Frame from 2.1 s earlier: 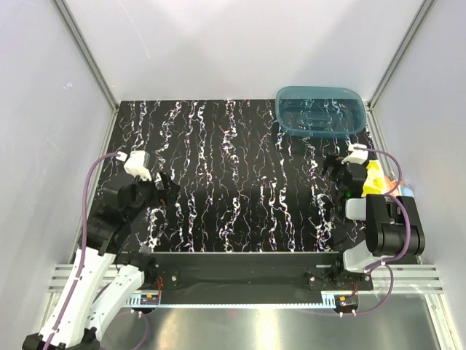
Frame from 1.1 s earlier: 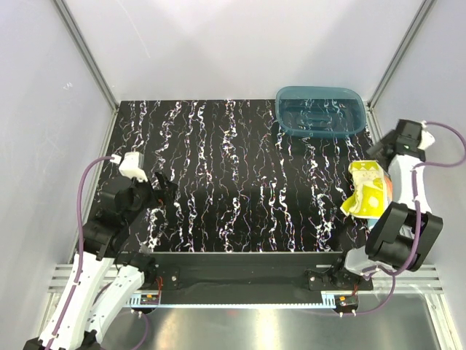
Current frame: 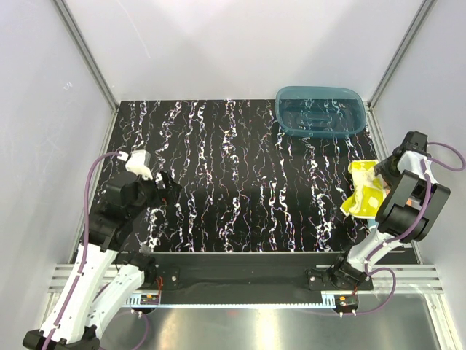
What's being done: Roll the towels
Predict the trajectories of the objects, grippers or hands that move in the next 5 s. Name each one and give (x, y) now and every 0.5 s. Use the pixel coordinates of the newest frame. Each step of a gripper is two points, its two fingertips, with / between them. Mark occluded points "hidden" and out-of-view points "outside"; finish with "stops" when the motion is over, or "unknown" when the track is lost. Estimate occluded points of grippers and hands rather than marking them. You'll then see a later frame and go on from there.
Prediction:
yellow patterned towel: (366, 190) (366, 190) (365, 190) (364, 190) (363, 180) (363, 154) (341, 158) (315, 178) stops
orange and blue dotted towel: (391, 198) (391, 198) (391, 198) (391, 198) (388, 192) (381, 174) (366, 173) (347, 182) stops
robot's right gripper: (378, 175)/(386, 186) (378, 180)/(378, 180) (366, 168)/(366, 168) (359, 168)/(376, 184) (363, 185)/(364, 186) (376, 145)/(376, 145) (352, 122)/(371, 139) (305, 176)/(326, 184) (293, 192)/(308, 194) (299, 202)/(299, 202) (289, 197)/(310, 198)

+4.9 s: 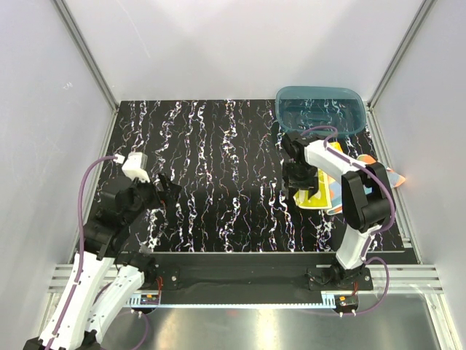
yellow patterned towel: (315, 178) (316, 177) (276, 187) (235, 198) (213, 206) (213, 206) (213, 206) (212, 207) (209, 200) (209, 193) (216, 196)
robot's left gripper: (156, 186)/(181, 186) (156, 186)/(181, 186) (156, 186)/(181, 186) (152, 186)/(177, 185) (157, 201)/(181, 193) (155, 224)/(174, 209) (155, 222)/(171, 207) (160, 212)/(168, 205) (161, 210)/(161, 210) (151, 183)/(151, 183) (136, 185)/(136, 185)
robot's right gripper: (289, 197)/(308, 198) (300, 201)/(301, 201) (274, 156)/(274, 156) (266, 157)/(287, 156) (270, 191)/(295, 189) (225, 195)/(241, 190) (216, 197)/(229, 192) (221, 196)/(222, 196) (230, 190)/(230, 190) (250, 169)/(250, 169) (285, 189)/(285, 189)

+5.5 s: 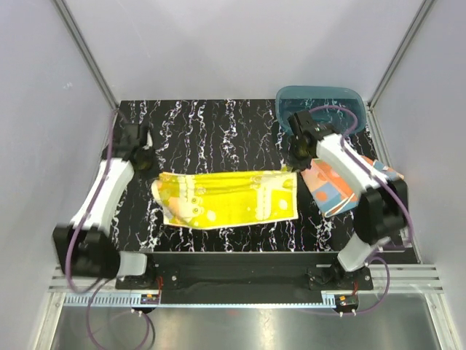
yellow patterned towel: (224, 198) (217, 193) (217, 193) (217, 193) (217, 193) (217, 193) (218, 192) (218, 190) (220, 191) (226, 192) (233, 193)
robot's left gripper: (156, 177)/(156, 177) (140, 167)/(163, 160) (149, 208)/(164, 196) (153, 228)/(164, 214) (151, 232)/(159, 222) (154, 226)/(154, 225) (152, 219)/(152, 219) (152, 217)/(152, 217) (153, 217)/(153, 217) (163, 213)/(163, 213) (163, 202)/(163, 202)
robot's right gripper: (289, 170)/(292, 170) (277, 159)/(300, 163) (275, 187)/(297, 191) (274, 185)/(296, 188) (272, 188)/(294, 191) (272, 190)/(294, 192) (275, 201)/(295, 204) (279, 208)/(290, 211) (282, 208)/(282, 208) (295, 207)/(295, 207) (300, 208)/(300, 208)

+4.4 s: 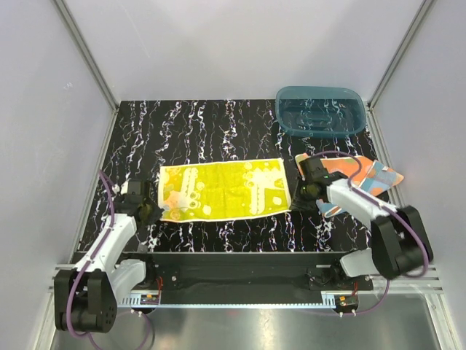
yellow patterned towel: (224, 191) (233, 195) (232, 188) (232, 185) (232, 182) (232, 179) (232, 179) (232, 179) (231, 179) (231, 179) (227, 179)
robot's left gripper: (159, 216)/(159, 216) (165, 207)/(165, 207) (161, 193)/(161, 193) (164, 180)/(164, 180) (166, 174)/(166, 174) (169, 168)/(169, 168) (160, 161)/(172, 156) (168, 180)/(176, 176) (172, 189)/(178, 186) (170, 190)/(176, 187) (166, 188)/(171, 185)
robot's right gripper: (291, 208)/(291, 208) (299, 214)/(299, 214) (302, 195)/(302, 195) (299, 178)/(299, 178) (297, 176)/(297, 176) (296, 170)/(296, 170) (290, 152)/(306, 159) (258, 173)/(258, 173) (231, 181)/(231, 181) (212, 197)/(212, 197) (247, 198)/(247, 198)

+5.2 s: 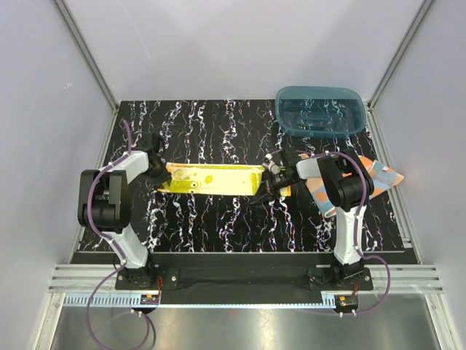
yellow patterned towel: (225, 179) (221, 179) (216, 182) (216, 182) (216, 182) (218, 182) (235, 184) (230, 186) (220, 185) (216, 186) (213, 186)
robot's left gripper: (163, 187)/(168, 184) (157, 186)/(161, 183) (153, 187)/(169, 178) (147, 181)/(167, 175) stops
robot's right gripper: (253, 202)/(253, 202) (262, 201)/(262, 201) (272, 188)/(282, 193) (282, 194)/(292, 200) (276, 191)/(284, 196) (280, 194)/(280, 194) (309, 193)/(309, 193) (273, 166)/(273, 166) (227, 168)/(227, 168) (208, 170)/(208, 170) (196, 180)/(196, 180)

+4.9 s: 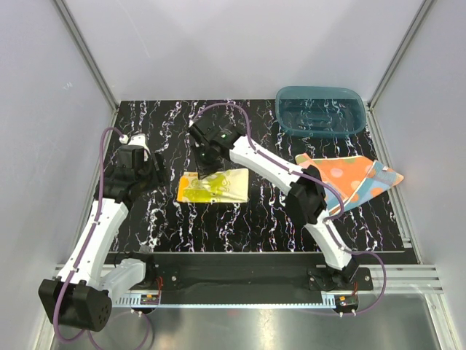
robot's left gripper: (148, 181)/(168, 177) (146, 181)/(167, 177) (149, 184)/(167, 180) (177, 174)/(192, 171) (191, 168)/(203, 167) (190, 170)/(198, 169) (195, 172)/(195, 172) (190, 169)/(190, 169) (178, 168)/(187, 168) (174, 162)/(189, 159) (188, 193)/(201, 189)
robot's right gripper: (200, 178)/(200, 178) (177, 197)/(191, 195) (183, 179)/(204, 177) (235, 199)/(251, 199) (237, 204)/(250, 203) (237, 204)/(250, 204) (237, 204)/(250, 204) (235, 205)/(247, 204) (233, 204)/(245, 204) (242, 204)/(247, 204) (239, 200)/(239, 200)

